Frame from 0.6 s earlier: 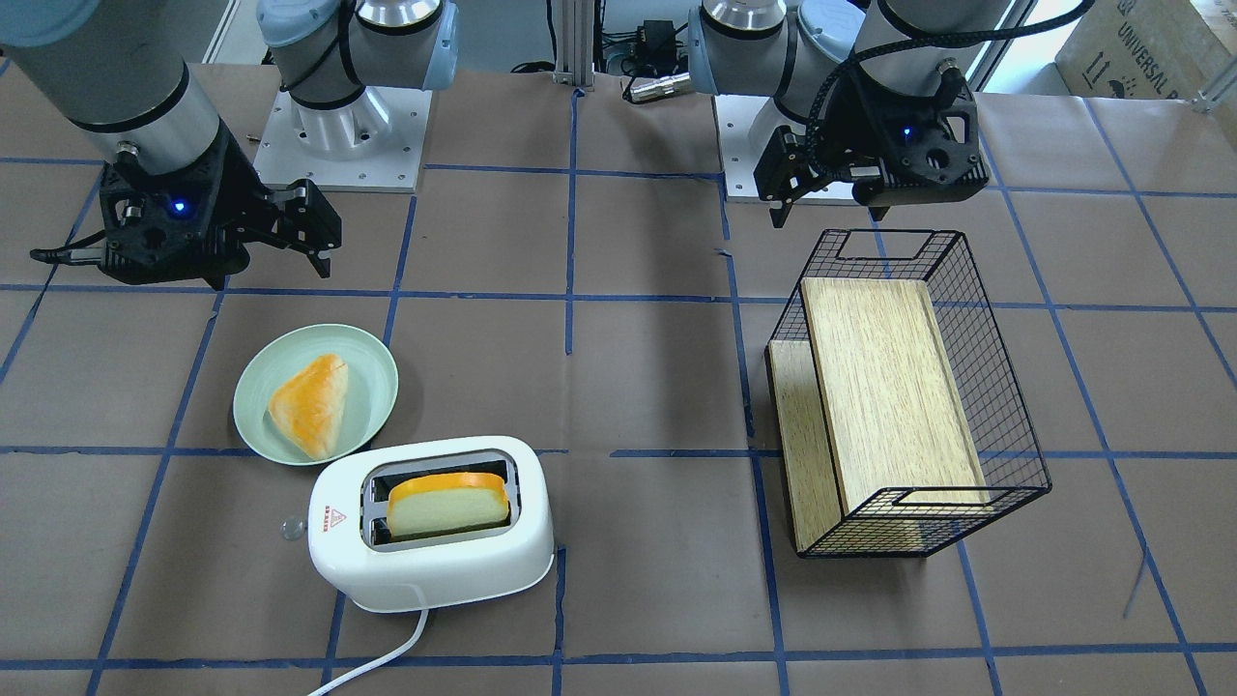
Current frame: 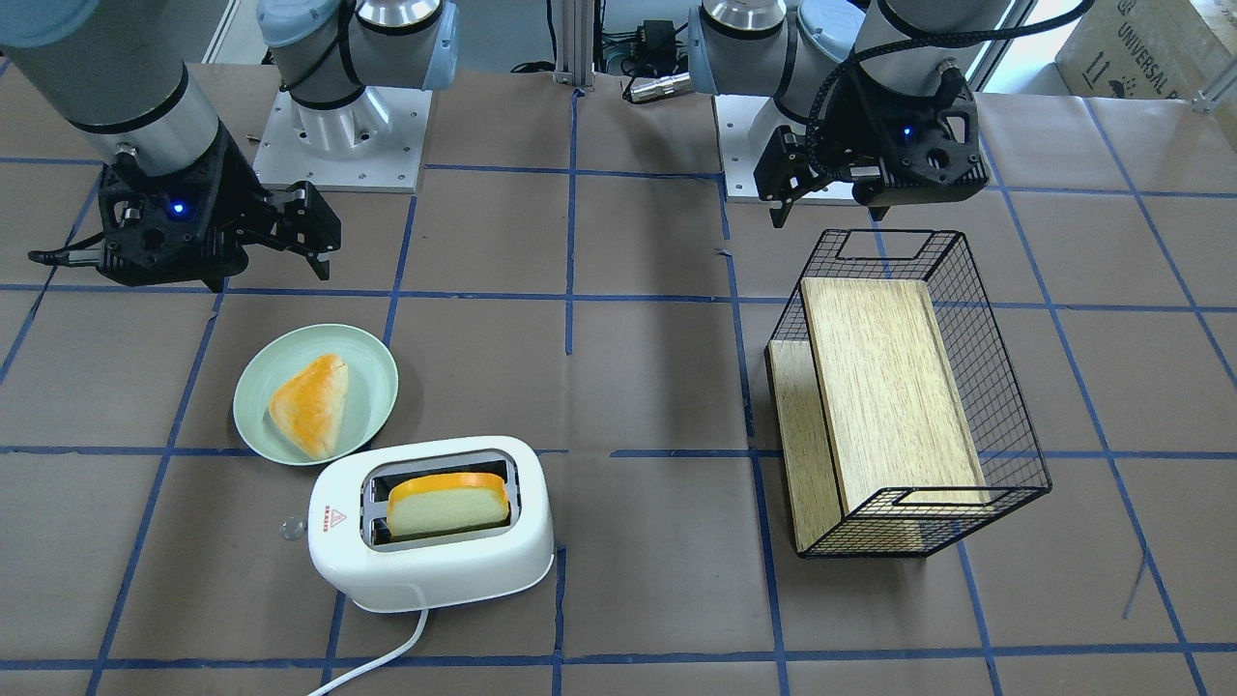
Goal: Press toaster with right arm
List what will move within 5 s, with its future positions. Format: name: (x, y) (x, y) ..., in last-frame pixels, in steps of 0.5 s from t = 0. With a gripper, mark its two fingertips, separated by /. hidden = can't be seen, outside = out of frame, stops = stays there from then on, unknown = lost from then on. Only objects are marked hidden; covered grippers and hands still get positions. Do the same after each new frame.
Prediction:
robot's right gripper: (323, 274)/(226, 285) (303, 306)/(221, 316) (223, 414)/(207, 418) (246, 498)/(246, 498) (294, 521)/(293, 521) (293, 526)/(293, 526) (298, 524)/(298, 524) (299, 524)/(298, 524) (305, 520)/(305, 520) (315, 523)/(314, 523) (320, 526)/(320, 526)

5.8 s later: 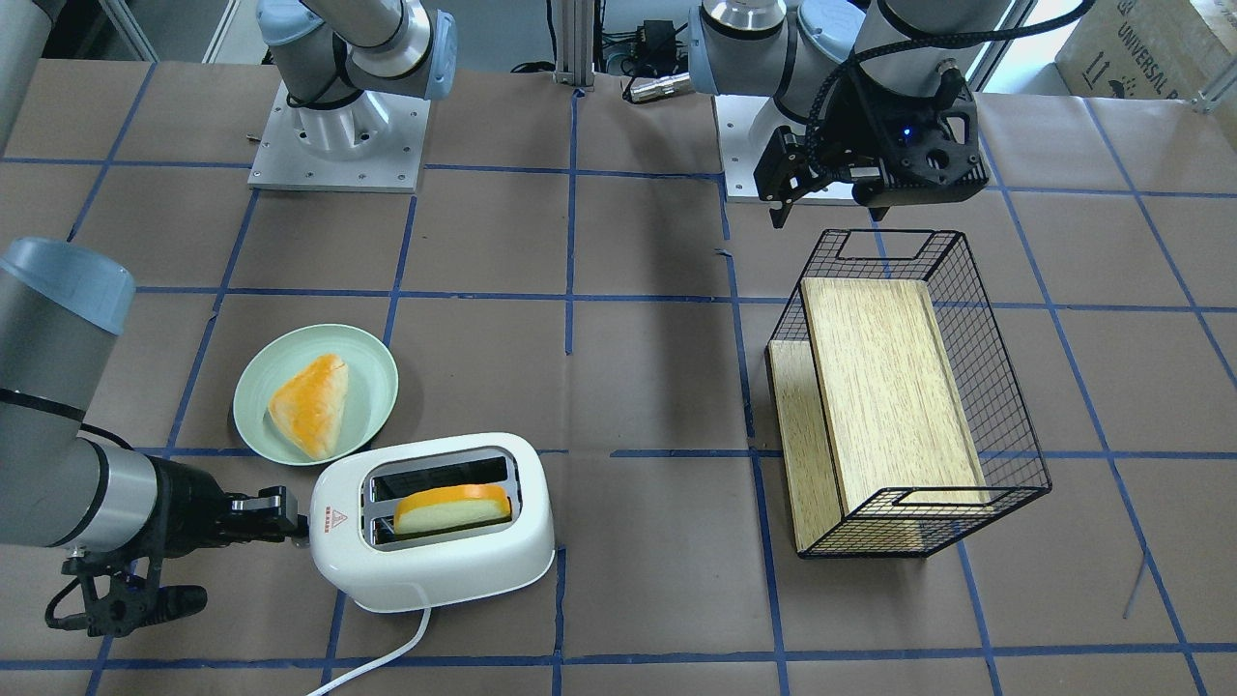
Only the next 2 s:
robot's right gripper: (301, 524)/(288, 527) (251, 498)/(163, 519) (266, 380)/(157, 405) (311, 247)/(214, 267) (310, 231)/(213, 250)

